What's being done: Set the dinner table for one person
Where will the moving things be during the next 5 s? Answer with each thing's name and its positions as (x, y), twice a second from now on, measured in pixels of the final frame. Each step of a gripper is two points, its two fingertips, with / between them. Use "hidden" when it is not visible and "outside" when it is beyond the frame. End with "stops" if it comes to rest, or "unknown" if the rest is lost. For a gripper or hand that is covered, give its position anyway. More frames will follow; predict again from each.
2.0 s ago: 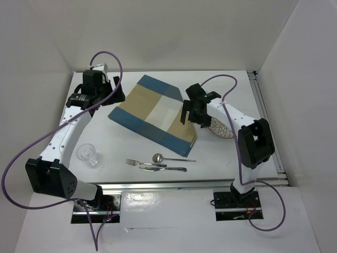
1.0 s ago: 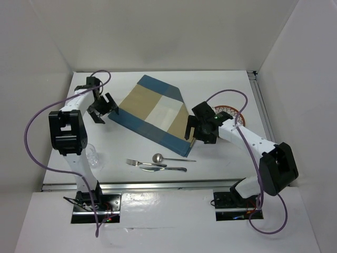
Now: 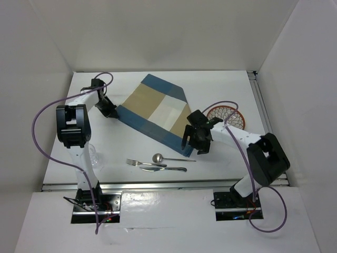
blue, tan and white placemat: (157, 114) (155, 114) (152, 112) (147, 105) (154, 92) (158, 87) (155, 94) (150, 112) (148, 118) (148, 118) (153, 120)
robot's left gripper: (117, 117)/(117, 117) (115, 114)/(115, 114) (114, 113)/(114, 113) (111, 102)/(111, 102) (95, 64)/(95, 64) (109, 64)/(109, 64) (108, 66)/(108, 66) (102, 120)/(115, 110) (112, 117)/(112, 117) (119, 126)/(119, 126) (124, 132)/(124, 132)
robot's right gripper: (183, 149)/(198, 153) (183, 149)/(193, 154) (183, 151)/(184, 152) (182, 117)/(182, 117) (199, 73)/(199, 73) (206, 62)/(206, 62) (205, 70)/(205, 70) (184, 125)/(196, 128) (183, 118)/(183, 118) (176, 130)/(176, 130) (183, 131)/(183, 131)

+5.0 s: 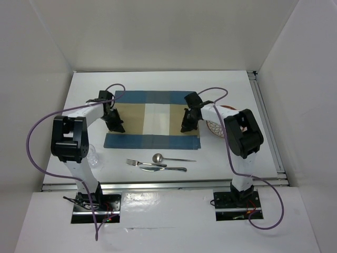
patterned plate with orange rim: (225, 122) (225, 122) (225, 122) (225, 122) (225, 122) (218, 117) (167, 103) (158, 112) (157, 115) stops
robot's left gripper: (124, 131)/(124, 131) (124, 131)/(124, 131) (115, 103)/(119, 102) (106, 115)/(118, 110) (103, 115)/(116, 110) (103, 115)/(116, 110) (94, 122)/(106, 114) (88, 135)/(103, 125) (83, 149)/(97, 137) (87, 152)/(99, 143) (95, 147)/(95, 147)
robot's right gripper: (183, 131)/(183, 131) (187, 129)/(187, 129) (196, 102)/(209, 108) (228, 131)/(237, 144) (224, 133)/(228, 142) (228, 129)/(228, 129) (177, 114)/(178, 114) (170, 122)/(170, 122) (163, 118)/(175, 124) (166, 107)/(179, 113) (173, 108)/(186, 114)

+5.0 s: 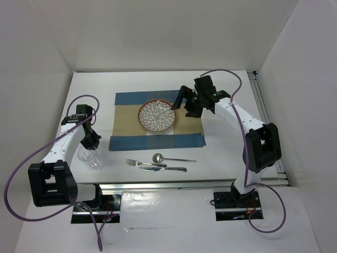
clear drinking glass: (90, 157) (105, 130) (131, 111) (170, 101) (179, 95) (181, 96) (185, 95) (188, 95) stops
robot's left gripper: (95, 148)/(95, 148) (101, 126)/(102, 126) (145, 106)/(145, 106) (177, 98)/(178, 98) (185, 94)/(186, 94) (185, 96)/(189, 96) (184, 90)/(196, 91) (147, 97)/(164, 96) (104, 135)/(121, 130) stops
robot's right gripper: (172, 108)/(186, 115) (180, 105)/(193, 112) (199, 103)/(213, 112) (211, 114)/(224, 124) (211, 123)/(225, 133) (210, 126)/(225, 136) (212, 126)/(226, 137) (185, 142)/(202, 142) (170, 158)/(178, 152) (167, 158)/(171, 153) (167, 156)/(168, 155)

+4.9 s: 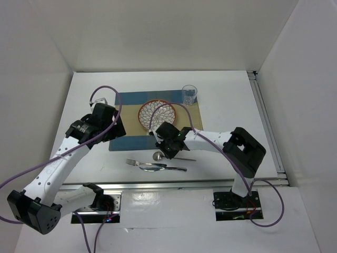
metal spoon: (172, 158) (172, 157) (172, 157) (176, 161) (183, 142) (189, 124) (188, 124) (186, 126) stops
robot's left gripper: (105, 137)/(122, 131) (106, 137)/(123, 132) (106, 138)/(123, 133) (106, 138)/(124, 133) (107, 141)/(124, 135) (109, 152)/(125, 145) (110, 153)/(126, 145) stops
robot's right gripper: (167, 157)/(168, 156) (167, 157)/(169, 154) (169, 157)/(172, 153) (171, 161)/(171, 161) (182, 143)/(182, 143) (191, 122)/(191, 122) (189, 120)/(189, 120) (184, 125)/(186, 125) (187, 123)/(193, 123) (166, 151)/(175, 145) (164, 170)/(171, 162)

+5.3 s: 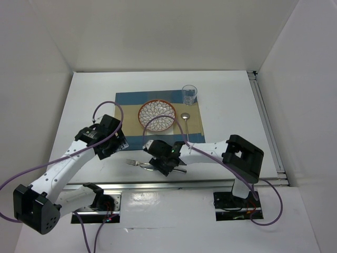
metal knife: (163, 169) (162, 169) (169, 167) (179, 151) (188, 137) (195, 129) stops
metal fork: (146, 163) (147, 158) (149, 154) (149, 153) (149, 152) (149, 152) (149, 152) (149, 152) (145, 158) (140, 163) (134, 149)
robot's left gripper: (110, 155)/(125, 147) (110, 155)/(125, 147) (110, 155)/(125, 147) (109, 154)/(125, 147) (110, 154)/(125, 146) (119, 159)/(133, 151) (136, 164)/(149, 156) (145, 158)/(155, 150) (146, 156)/(152, 150) (139, 163)/(140, 162) (134, 154)/(134, 154)
robot's right gripper: (164, 172)/(168, 166) (164, 171)/(165, 169) (170, 168)/(172, 166) (175, 162)/(177, 160) (190, 134)/(193, 133) (193, 129)/(196, 129) (189, 128)/(200, 127) (190, 119)/(202, 118) (193, 126)/(205, 124) stops

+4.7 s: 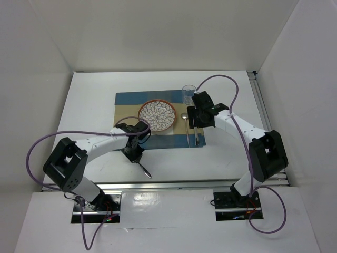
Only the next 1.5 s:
metal fork: (138, 163) (131, 140) (131, 127) (131, 121)
robot's left gripper: (137, 161)/(137, 161) (130, 137)/(130, 137) (129, 123)/(129, 123) (127, 119)/(134, 119)
robot's right gripper: (192, 126)/(204, 125) (192, 126)/(204, 125) (198, 121)/(211, 121) (206, 121)/(220, 122)

